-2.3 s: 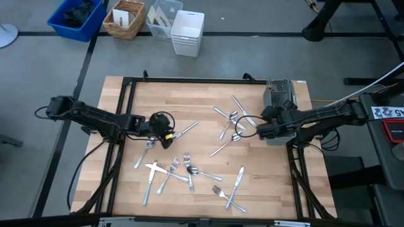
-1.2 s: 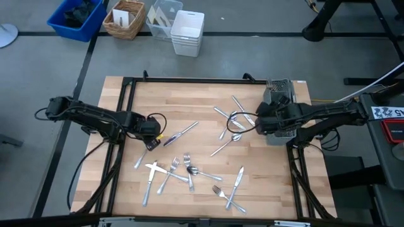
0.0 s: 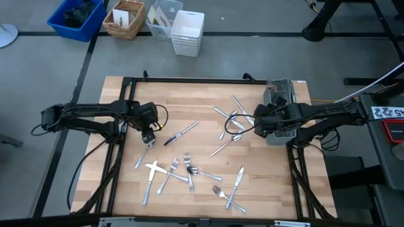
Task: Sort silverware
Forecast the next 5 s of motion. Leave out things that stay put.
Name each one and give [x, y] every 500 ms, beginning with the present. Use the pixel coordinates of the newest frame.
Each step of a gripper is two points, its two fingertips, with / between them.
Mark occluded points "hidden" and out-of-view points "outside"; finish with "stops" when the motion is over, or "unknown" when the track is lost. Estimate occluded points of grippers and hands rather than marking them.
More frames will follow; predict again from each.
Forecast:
silver spoon: [144, 154] [144, 154] [144, 154] [144, 154] [144, 154] [144, 154] [144, 154] [144, 154] [143, 153] [146, 152] [152, 152]
robot's left gripper: [151, 132]/[152, 135] [153, 132]/[156, 134] [152, 129]/[156, 131] [153, 128]/[155, 130] [148, 133]/[150, 136] [149, 134]/[152, 136] [151, 133]/[153, 136] [149, 136]/[151, 139] [151, 138]/[153, 141] [152, 138]/[154, 141] [155, 142]/[155, 143]

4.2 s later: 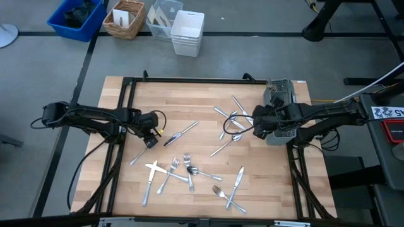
silver spoon: [142, 152] [149, 152] [155, 152] [162, 153] [192, 132] [216, 123] [222, 122] [224, 122] [226, 122] [227, 121] hidden
robot's left gripper: [151, 138]/[153, 140] [154, 141]/[156, 143] [156, 143]/[156, 144] [170, 138]/[170, 138] [193, 115]/[193, 115] [215, 110]/[215, 110] [223, 113]/[223, 113] [224, 114]/[224, 114] [224, 113]/[224, 113] [224, 113]/[225, 116] [225, 115]/[226, 123]
robot's right gripper: [257, 118]/[260, 112] [257, 118]/[260, 112] [257, 118]/[260, 112] [257, 117]/[260, 112] [257, 104]/[261, 99] [242, 111]/[245, 106] [235, 120]/[236, 113] [222, 121]/[223, 114] [223, 115]/[224, 111] [224, 114]/[224, 113] [242, 105]/[242, 105]

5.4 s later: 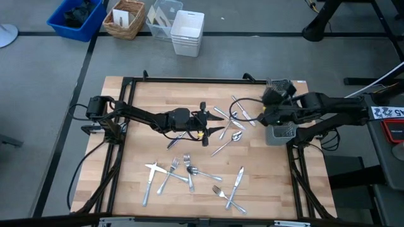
robot's left gripper: [224, 120]/[225, 127] [224, 121]/[224, 128] [223, 122]/[224, 129] [223, 122]/[224, 129] [223, 122]/[224, 129] [223, 122]/[224, 129] [214, 124]/[216, 129] [203, 142]/[203, 147] [196, 166]/[193, 172] [190, 167]/[186, 172] [191, 167]/[186, 172]
robot's right gripper: [264, 98]/[264, 98] [273, 99]/[274, 99] [277, 107]/[278, 106] [278, 114]/[279, 113] [278, 116]/[279, 115] [277, 121]/[282, 117] [270, 116]/[275, 112] [244, 125]/[246, 119] [238, 132]/[239, 126] [232, 140]/[233, 134] [231, 140]/[232, 134]

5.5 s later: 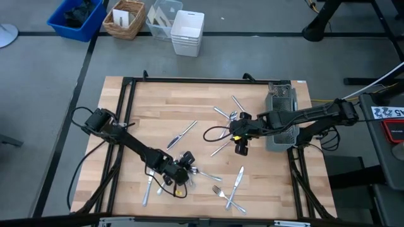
silver spoon: [203, 173] [203, 173] [205, 172] [194, 168] hidden [223, 131] [233, 114] [237, 108] [240, 108] [240, 111] [240, 113]
robot's left gripper: [192, 168]/[188, 172] [193, 165]/[189, 169] [191, 169]/[191, 169] [193, 168]/[193, 168] [201, 157]/[201, 157] [216, 144]/[216, 144] [223, 121]/[223, 121] [226, 118]/[226, 118] [228, 122]/[228, 122] stops
robot's right gripper: [231, 140]/[232, 134] [231, 140]/[232, 134] [231, 140]/[232, 134] [231, 141]/[232, 135] [229, 141]/[229, 134] [228, 137]/[228, 130] [233, 128]/[234, 122] [232, 122]/[234, 117] [232, 120]/[233, 115] [230, 120]/[231, 117] [230, 119]/[231, 118]

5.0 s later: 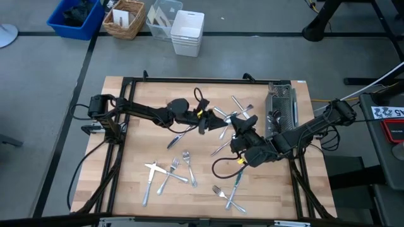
silver spoon: [240, 113] [245, 110] [256, 106] [265, 108] [271, 115] [274, 119] stops
robot's left gripper: [229, 123]/[228, 124] [226, 123]/[224, 127] [219, 134]/[218, 138] [216, 143]/[215, 147] [216, 144]/[215, 149] [217, 143]/[216, 148] [217, 143]/[215, 148] [217, 143]/[215, 148] [217, 143]/[215, 148] [218, 140]/[216, 145] [201, 138]/[200, 142]
robot's right gripper: [230, 119]/[231, 118] [238, 111]/[238, 111] [252, 101]/[252, 101] [263, 104]/[264, 103] [268, 112]/[268, 112] [275, 113]/[275, 113] [273, 116]/[274, 115] [276, 126]/[277, 124] [277, 131]/[280, 126] [279, 136]/[282, 130] [280, 139]/[282, 133]

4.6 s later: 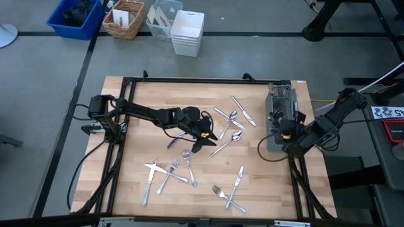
silver fork: [169, 175] [169, 175] [169, 175] [169, 175] [169, 175] [169, 176] [169, 175] [173, 178] [196, 174] [220, 144] [241, 119]
robot's left gripper: [218, 140]/[216, 145] [192, 137]/[193, 142] [170, 148]/[172, 153] [174, 153]/[175, 158] [176, 157]/[177, 161] [176, 160]/[177, 163] [179, 161]/[179, 162] [184, 165]/[184, 165] [200, 158]/[200, 158] [216, 130]/[216, 130] [239, 105]/[239, 105]
robot's right gripper: [279, 136]/[281, 130] [279, 140]/[281, 134] [269, 142]/[270, 135] [266, 145]/[267, 139] [266, 147]/[267, 140] [266, 147]/[266, 140] [266, 147]/[266, 140] [266, 147]/[266, 140] [266, 147]/[266, 140] [264, 143]/[265, 136] [265, 124]/[267, 117]

